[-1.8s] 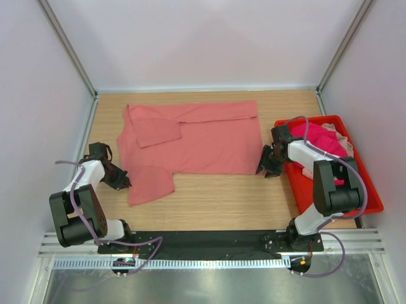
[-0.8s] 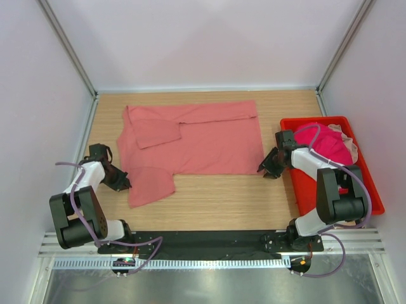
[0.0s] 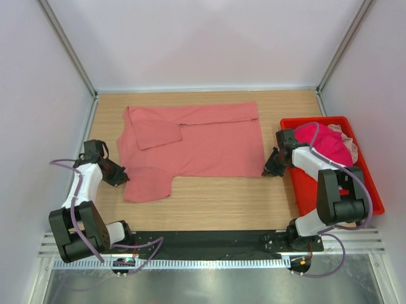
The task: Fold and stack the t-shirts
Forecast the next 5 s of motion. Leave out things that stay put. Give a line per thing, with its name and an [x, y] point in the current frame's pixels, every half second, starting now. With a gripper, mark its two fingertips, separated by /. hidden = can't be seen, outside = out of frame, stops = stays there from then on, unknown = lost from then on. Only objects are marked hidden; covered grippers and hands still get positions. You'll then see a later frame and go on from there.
salmon pink t-shirt: [188, 146] [190, 132] [192, 127] [192, 125] [192, 125] [192, 126] [192, 128] [192, 130] [193, 134] [192, 146] [192, 146]
robot's left gripper: [128, 179]/[128, 179] [124, 141]/[124, 141] [127, 119]/[127, 119] [129, 116]/[129, 116] [131, 115]/[131, 115] [124, 113]/[129, 104] [137, 137]/[142, 131] [133, 149]/[136, 145] [123, 154]/[131, 146] [126, 158]/[136, 149] [157, 157]/[167, 150]
robot's right gripper: [264, 174]/[264, 174] [261, 144]/[261, 144] [259, 126]/[259, 126] [258, 122]/[258, 122] [257, 120]/[257, 121] [256, 108]/[262, 112] [244, 120]/[252, 123] [251, 137]/[257, 138] [243, 161]/[251, 162] [204, 158]/[219, 155] [240, 149]/[254, 149]

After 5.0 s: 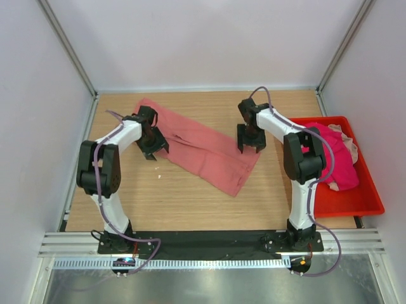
salmon pink t-shirt: [192, 146] [195, 156] stops
robot's left gripper: [158, 159]/[168, 152] [152, 167]/[162, 161] [138, 145]/[150, 135] [149, 142]/[153, 136] [149, 144]/[153, 139] [151, 147]/[154, 143] [154, 141]/[154, 141] [154, 143]/[155, 141] [153, 143]/[155, 140] [178, 151]/[183, 148] [173, 154]/[179, 151]
robot's right gripper: [242, 152]/[255, 152] [245, 177]/[258, 176] [234, 164]/[249, 163] [236, 165]/[251, 164] [236, 165]/[252, 165] [238, 166]/[253, 166] [239, 167]/[254, 166] [239, 167]/[254, 166] [234, 170]/[246, 170] [235, 177]/[249, 176] [237, 167]/[251, 166]

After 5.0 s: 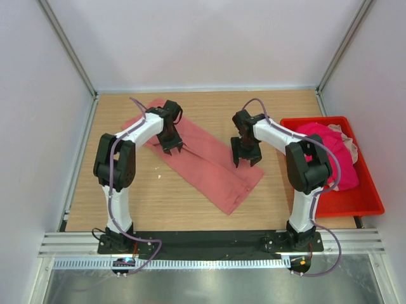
salmon pink t-shirt: [195, 156] [192, 156] [182, 152] [178, 151] [178, 151] [178, 151] [178, 151] [178, 151] [178, 151] [178, 154] [178, 156]
robot's left gripper: [173, 154]/[179, 151] [166, 154]/[172, 151] [155, 144]/[161, 141] [155, 149]/[163, 145] [172, 189]/[179, 185] [178, 196]/[185, 192] [178, 203]/[184, 201] [180, 203]/[182, 202] [182, 204]/[182, 204] [178, 207]/[178, 207] [178, 213]/[179, 213]
robot's right gripper: [237, 166]/[250, 165] [233, 172]/[247, 171] [212, 177]/[226, 177] [214, 171]/[227, 169] [222, 174]/[236, 171] [225, 177]/[238, 174] [226, 179]/[239, 176] [226, 179]/[238, 177] [225, 180]/[234, 178] [228, 182]/[228, 182] [228, 182]/[228, 182]

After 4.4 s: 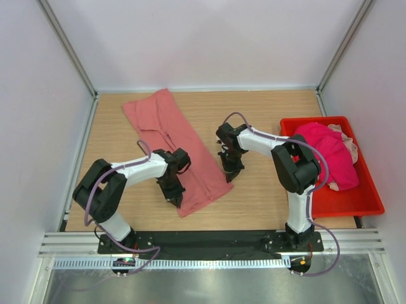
salmon pink t-shirt: [178, 153] [178, 156] [180, 159] stops
robot's left gripper: [179, 206]/[179, 206] [178, 213]/[178, 213] [174, 203]/[184, 198] [157, 155]/[163, 151] [165, 152]/[165, 152] [168, 149]/[168, 149] [167, 152]/[167, 152] [163, 153]/[164, 153] [160, 160]/[161, 159] [159, 161]/[160, 160] [155, 163]/[155, 163]
robot's right gripper: [228, 181]/[228, 181] [228, 182]/[228, 182] [231, 190]/[231, 190] [226, 181]/[235, 180] [214, 172]/[217, 171] [197, 173]/[199, 173] [174, 160]/[174, 160] [169, 158]/[169, 158] [175, 153]/[175, 153] [178, 150]/[178, 150] [176, 156]/[178, 156]

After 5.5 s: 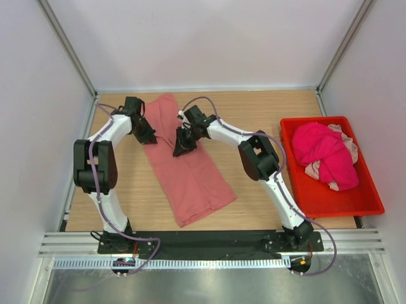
salmon pink t-shirt: [181, 161] [181, 161] [181, 161] [181, 161] [181, 161] [181, 161] [181, 161] [181, 161] [181, 161] [183, 162] [194, 167]
robot's left gripper: [156, 143]/[157, 143] [152, 149]/[152, 149] [152, 152]/[152, 152] [150, 155]/[150, 155] [150, 155]/[150, 155] [149, 153]/[149, 153] [161, 160]/[161, 160] [150, 123]/[158, 117] [152, 119]/[162, 113] [162, 121]/[172, 116] [188, 121]/[199, 117]
robot's right gripper: [173, 155]/[175, 156] [164, 146]/[165, 146] [165, 144]/[166, 144] [170, 139]/[171, 139] [170, 139]/[172, 139] [174, 146]/[177, 146] [182, 163]/[184, 164] [186, 162]/[198, 162] [207, 152]/[223, 151] [223, 150]/[238, 151] [223, 158]/[238, 159]

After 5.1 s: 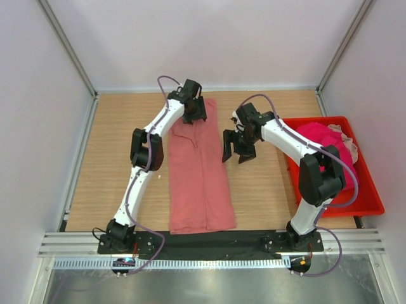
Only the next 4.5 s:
salmon pink t-shirt: [198, 168] [198, 170] [198, 170] [198, 170] [198, 170] [198, 170] [198, 170] [197, 163] [195, 147] [195, 140]
robot's left gripper: [193, 122]/[205, 119] [178, 120]/[194, 114] [167, 194]/[182, 189] [169, 221]/[183, 215] [167, 224]/[180, 218] [166, 220]/[179, 216] [170, 222]/[179, 218] [176, 215]/[176, 215] [170, 159]/[170, 159] [173, 149]/[173, 149]
robot's right gripper: [223, 161]/[238, 162] [221, 178]/[236, 179] [229, 200]/[237, 201] [234, 218]/[243, 220] [235, 220]/[244, 222] [231, 215]/[239, 217] [228, 216]/[235, 218] [231, 212]/[231, 212] [215, 156]/[215, 156] [217, 144]/[217, 144]

